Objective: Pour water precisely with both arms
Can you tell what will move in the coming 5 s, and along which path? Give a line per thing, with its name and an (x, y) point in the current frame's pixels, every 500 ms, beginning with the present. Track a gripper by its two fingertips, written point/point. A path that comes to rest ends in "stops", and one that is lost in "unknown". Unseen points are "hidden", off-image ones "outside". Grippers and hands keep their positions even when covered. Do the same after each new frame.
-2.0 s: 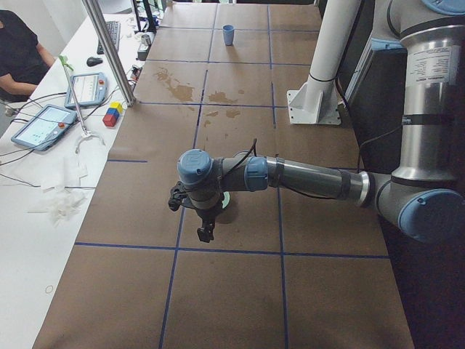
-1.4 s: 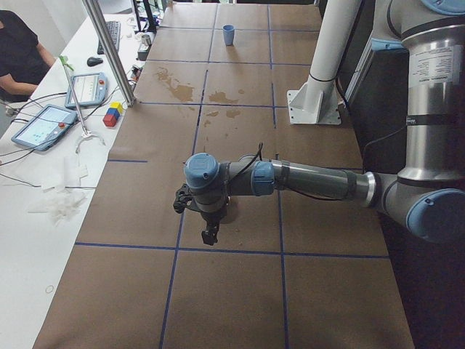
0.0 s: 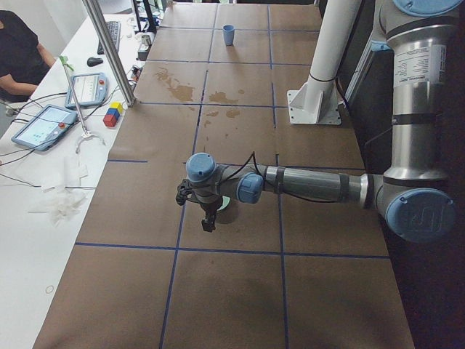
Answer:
light green bowl: (216, 200) (216, 200) hidden hidden hidden hidden hidden (221, 103) stops
robot's left gripper: (214, 228)/(220, 206) (214, 222)/(216, 201) (217, 219)/(218, 201) (218, 212)/(218, 208) (212, 195)/(213, 194) (207, 164)/(207, 163) (216, 134)/(216, 134) (221, 115)/(221, 115) (223, 109)/(223, 109) (224, 110)/(224, 110) (224, 111)/(225, 106)

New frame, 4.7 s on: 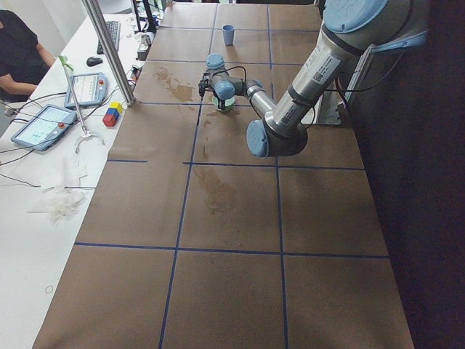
robot's left gripper: (225, 110)/(225, 109) (223, 111)/(224, 100) (220, 104)/(221, 90) (219, 106)/(220, 91) (218, 109)/(219, 93) stops
robot's right gripper: (240, 2)/outside (241, 3)/outside (241, 5)/(236, 1) (241, 7)/(236, 4) (242, 16)/(238, 12) (239, 18)/(237, 13) (238, 20)/(237, 15) (238, 24)/(237, 19) (237, 28)/(237, 22) (236, 32)/(236, 25) (235, 35)/(235, 28)

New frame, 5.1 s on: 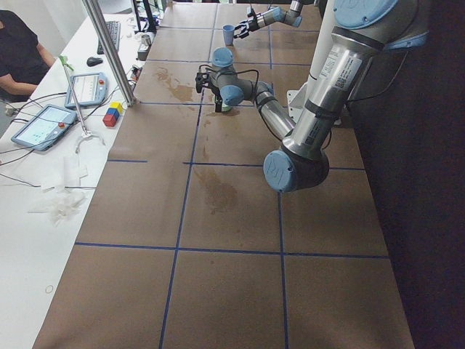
blue cup: (228, 35) (228, 35) (228, 35) (228, 35) (227, 35) (227, 35) (226, 35) (221, 34) (216, 34) (211, 39) (213, 47)
robot's right gripper: (235, 36)/(235, 28) (233, 39)/(234, 31) (233, 39)/(233, 31) (231, 37)/(231, 30) (228, 37)/(229, 30) (226, 37)/(227, 29) (223, 37)/(224, 31) (218, 35)/(219, 28) (213, 38)/(212, 31) (208, 45)/(206, 38) (213, 56)/(209, 49)

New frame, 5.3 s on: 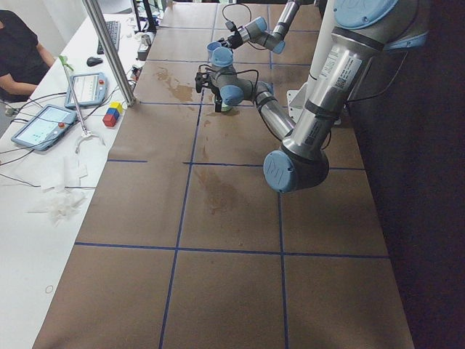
robot's right gripper: (216, 60)/(211, 53) (215, 69)/(211, 60) (214, 74)/(209, 63) (217, 80)/(210, 68) (219, 83)/(212, 71) (221, 83)/(213, 72) stops

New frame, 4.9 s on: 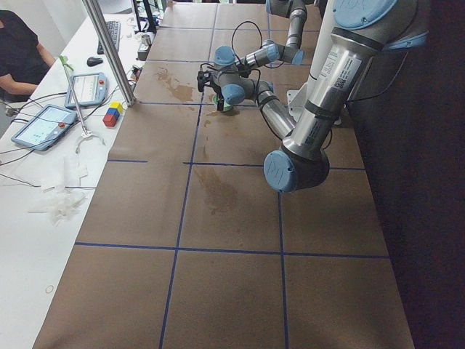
blue cup: hidden hidden (228, 62) (230, 52) (232, 42) (232, 37) stops
robot's right gripper: (222, 82)/(215, 70) (221, 82)/(216, 69) (221, 76)/(219, 66) (224, 65)/(223, 57) (228, 48)/(228, 42) (231, 34)/(231, 29) (231, 33)/(231, 28) (230, 36)/(231, 30) (231, 36)/(231, 30) (231, 34)/(232, 29) (232, 31)/(231, 26)

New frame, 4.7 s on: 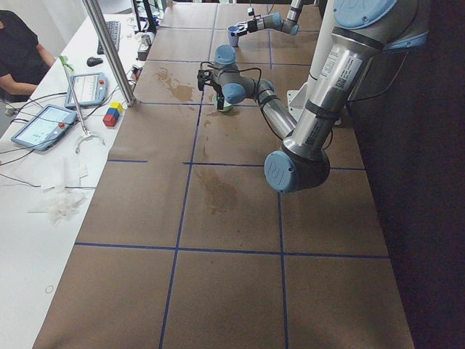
robot's left gripper: (220, 109)/(220, 93) (221, 109)/(221, 93) (222, 110)/(222, 94) (225, 112)/(225, 96) (226, 113)/(225, 98) (224, 113)/(223, 99) (224, 113)/(222, 101) (225, 113)/(224, 107) (228, 113)/(227, 109) stops
robot's right gripper: (232, 33)/(232, 27) (231, 29)/(231, 24) (228, 26)/(228, 21) (223, 19)/(223, 15) (220, 11)/(220, 7) outside outside outside outside outside outside

